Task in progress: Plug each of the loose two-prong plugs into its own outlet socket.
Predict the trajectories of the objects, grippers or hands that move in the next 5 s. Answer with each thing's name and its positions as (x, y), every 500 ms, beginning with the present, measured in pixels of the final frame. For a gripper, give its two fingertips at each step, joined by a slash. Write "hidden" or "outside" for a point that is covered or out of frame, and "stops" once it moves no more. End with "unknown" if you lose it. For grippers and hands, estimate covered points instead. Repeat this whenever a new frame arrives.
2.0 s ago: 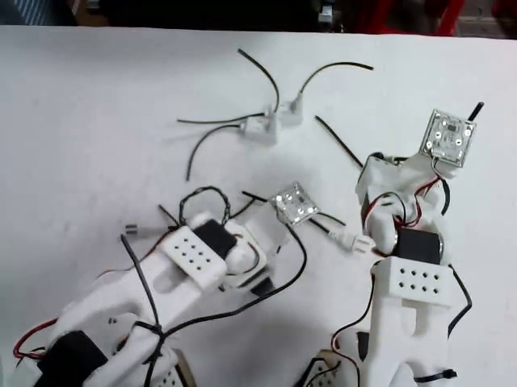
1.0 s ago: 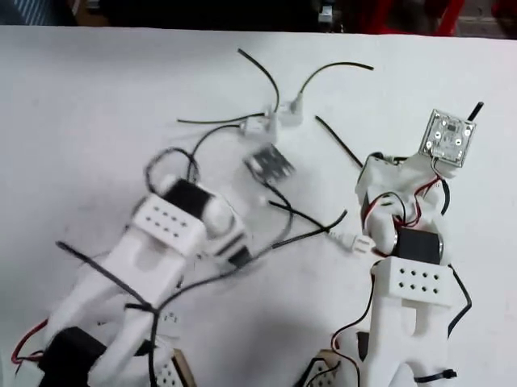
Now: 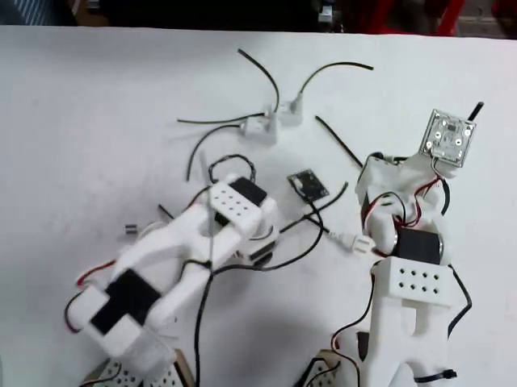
white outlet socket with black cord: (260, 244) (258, 239) (255, 234) (253, 233) (258, 239) (260, 247) (250, 241) (248, 240) (250, 245) (251, 250) (252, 252)
left gripper: (255, 231)/(266, 259) (255, 228)/(268, 255) (253, 224)/(264, 251) (250, 224)/(261, 249) (260, 227)/(275, 249) (256, 235)/(269, 264) (246, 223)/(259, 245) (241, 216)/(254, 235) (229, 210)/(239, 229) (227, 213)/(237, 232) (237, 223)/(250, 243)

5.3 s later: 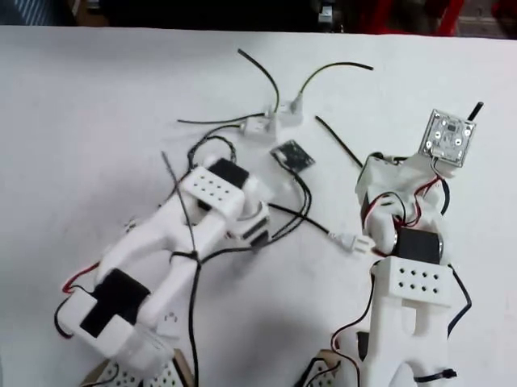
white outlet socket with black cord: (252, 253) (263, 265) (261, 265) (259, 264) (252, 259) (249, 257) (249, 257) (248, 257) stops
left gripper: (243, 229)/(257, 250) (227, 227)/(238, 247) (234, 231)/(247, 253) (249, 243)/(265, 270) (241, 238)/(255, 261) (236, 235)/(251, 256) (232, 235)/(247, 255) (228, 235)/(242, 255) (225, 235)/(239, 256) (224, 234)/(237, 254) (219, 231)/(231, 250)
right gripper: (400, 181)/(380, 173) (400, 181)/(380, 173) (400, 181)/(380, 173) (402, 182)/(381, 173) (402, 182)/(382, 174) (402, 182)/(382, 174) (391, 182)/(371, 175) (377, 181)/(357, 177) (338, 190)/(318, 190) (298, 217)/(281, 225) (274, 252)/(259, 264)

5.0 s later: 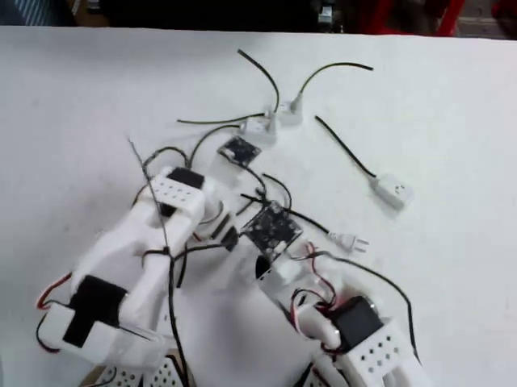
white outlet socket with black cord: (250, 253) (265, 252) (263, 255) (262, 257) (256, 260) (252, 259) (249, 258) (248, 257) (248, 257) (249, 257) (255, 263)
left gripper: (219, 231)/(231, 250) (177, 203)/(191, 219) (113, 214)/(129, 219) (115, 218)/(132, 223) stops
right gripper: (274, 252)/(259, 264) (267, 253)/(253, 265) (264, 260)/(250, 273) (272, 260)/(258, 274) (261, 267)/(247, 280) (255, 266)/(241, 280) (250, 262)/(237, 276) (246, 262)/(232, 276) (246, 261)/(231, 275) (247, 259)/(232, 273) (252, 265)/(239, 279)

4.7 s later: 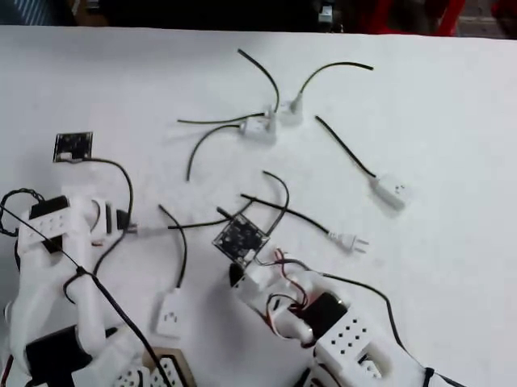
white outlet socket with black cord: (250, 257) (258, 268) (263, 264) (252, 215) (251, 177) (248, 173) (245, 179) (246, 187) stops
white two-prong plug with taped black cord: hidden hidden hidden hidden hidden hidden (233, 180) (232, 208) stops
right gripper: (247, 258)/(233, 272) (255, 270)/(243, 284) (257, 267)/(244, 280) (243, 212)/(228, 224) (234, 162)/(216, 170) (237, 159)/(219, 165) (261, 166)/(244, 168) (311, 178)/(296, 173) (339, 222)/(324, 225) (350, 234)/(335, 244) (343, 227)/(328, 233)

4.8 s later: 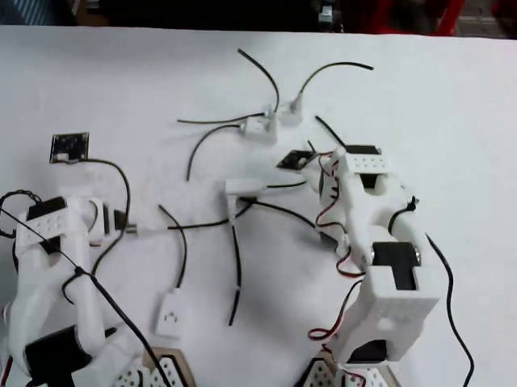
white two-prong plug with black cord: (343, 246) (340, 248) (340, 248) (340, 248) (340, 249) (341, 254) (338, 263) (330, 279) (322, 294) (319, 291) (319, 277)
right gripper: (347, 238)/(332, 249) (338, 211)/(323, 208) (339, 227)/(323, 227) (343, 236)/(327, 240) (347, 242)/(331, 248) (347, 246)/(332, 254) (344, 254)/(330, 263) (336, 266)/(322, 276) (329, 279)/(315, 288) (324, 276)/(309, 285) (321, 264)/(305, 272)

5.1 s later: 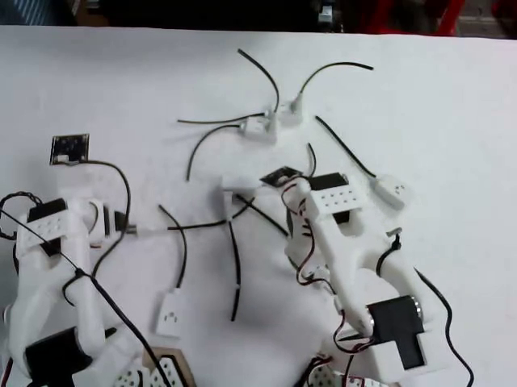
white two-prong plug with black cord: (319, 274) (322, 279) (318, 283) (317, 252) (315, 222) (310, 232) (306, 239) (305, 239) (302, 235) (304, 226) (304, 213)
left gripper: (111, 220)/(128, 224) (111, 220)/(128, 224) (111, 220)/(128, 224) (111, 220)/(128, 224) (111, 220)/(128, 224) (111, 220)/(128, 224) (111, 220)/(128, 224) (111, 220)/(128, 224) (111, 220)/(128, 224) (111, 220)/(128, 224) (124, 218)/(139, 229)
right gripper: (320, 261)/(305, 269) (325, 265)/(310, 274) (322, 273)/(308, 283) (319, 242)/(304, 250) (317, 211)/(300, 217) (314, 222)/(297, 229) (311, 231)/(296, 239) (310, 230)/(295, 239) (308, 227)/(293, 236) (309, 216)/(293, 224) (309, 205)/(293, 212)

